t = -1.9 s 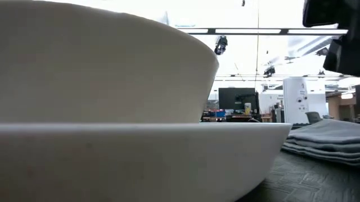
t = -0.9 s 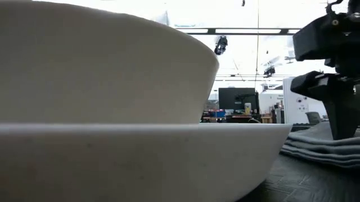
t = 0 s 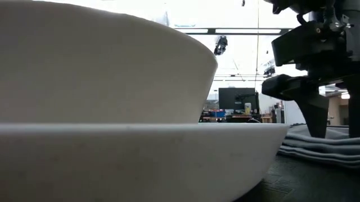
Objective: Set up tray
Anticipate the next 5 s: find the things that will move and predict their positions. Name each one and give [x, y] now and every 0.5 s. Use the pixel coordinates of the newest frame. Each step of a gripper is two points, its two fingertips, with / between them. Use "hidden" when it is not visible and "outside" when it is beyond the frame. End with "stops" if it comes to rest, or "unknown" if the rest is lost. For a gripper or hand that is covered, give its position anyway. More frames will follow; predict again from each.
robot's right gripper: [350, 147]/[318, 145] [330, 107]/[303, 111] [281, 52]/[273, 63] [269, 70]/[275, 76] [273, 86]/[281, 91] [289, 92]/[298, 95] [324, 98]/[334, 98] [311, 108]/[320, 108] [309, 115]/[317, 114] [328, 136]/[338, 135] [322, 133]/[330, 132]

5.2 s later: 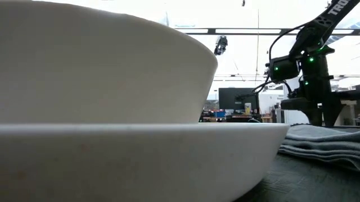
white-handled fork: hidden hidden hidden [327, 102] [329, 94] [333, 81] [335, 78] [327, 89] [329, 100] [331, 112] [331, 122]
robot's right gripper: [321, 133]/[330, 131] [324, 138]/[332, 137] [328, 136]/[329, 135] [334, 116]/[334, 116] [321, 94]/[322, 94] [340, 83]/[342, 83] [338, 74]/[339, 74] [336, 88]/[338, 88] [332, 94]/[334, 94] [345, 114]/[347, 114] [350, 124]/[352, 124]

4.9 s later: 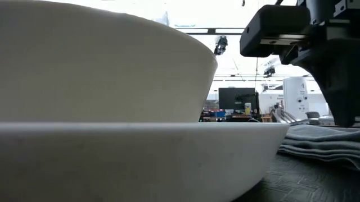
white-handled fork: [332, 121] [333, 127] [335, 133] stops
robot's right gripper: [352, 123]/[354, 123] [352, 130]/[356, 130] [356, 130]/outside [358, 129]/outside [355, 92]/outside [352, 89]/outside [299, 97]/[314, 101] [258, 104]/[270, 105] [263, 95]/[272, 96] [273, 92]/[280, 94] [282, 101]/[288, 102]

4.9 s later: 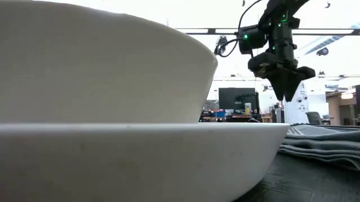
green-handled utensil: hidden hidden hidden hidden hidden hidden [278, 118] [281, 102] [295, 93] [312, 86] [316, 86]
robot's right gripper: [282, 100]/[288, 102] [281, 103]/[286, 104] [276, 105]/[281, 106] [281, 122]/[287, 123] [281, 132]/[286, 132] [284, 134]/[286, 134] [281, 122]/[284, 122] [280, 104]/[283, 104] [294, 97]/[298, 97] [319, 92]/[326, 93] [302, 93]/[312, 94]

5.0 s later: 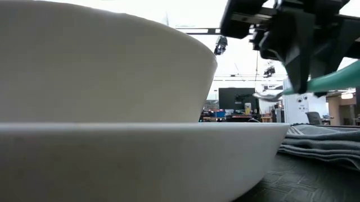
green-handled utensil: [317, 85] [307, 99] [318, 105] [319, 121] [319, 144] [319, 143] [318, 140] stops
robot's right gripper: [306, 91]/[315, 92] [290, 108]/[301, 110] [323, 105]/[335, 106] [326, 126]/[339, 126] [327, 160]/[341, 161] [323, 155]/outside [316, 122]/[349, 125] [331, 78]/[357, 78] [309, 45]/[325, 49] [331, 84]/[339, 85] [350, 99]/[356, 100]

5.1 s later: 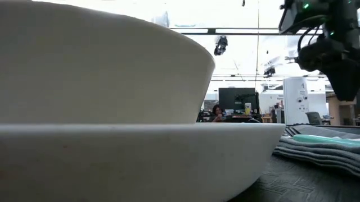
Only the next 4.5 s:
white-handled knife: hidden hidden hidden hidden hidden [316, 127] [316, 115] [318, 101] [319, 97] [334, 105]
robot's right gripper: [345, 100]/[350, 101] [331, 113]/[335, 113] [317, 124]/[322, 124] [318, 140]/[321, 140] [316, 138]/[318, 138] [318, 133]/[319, 133] [315, 116]/[315, 116] [320, 103]/[321, 104] [317, 97]/[318, 97] [356, 105]/[358, 105]

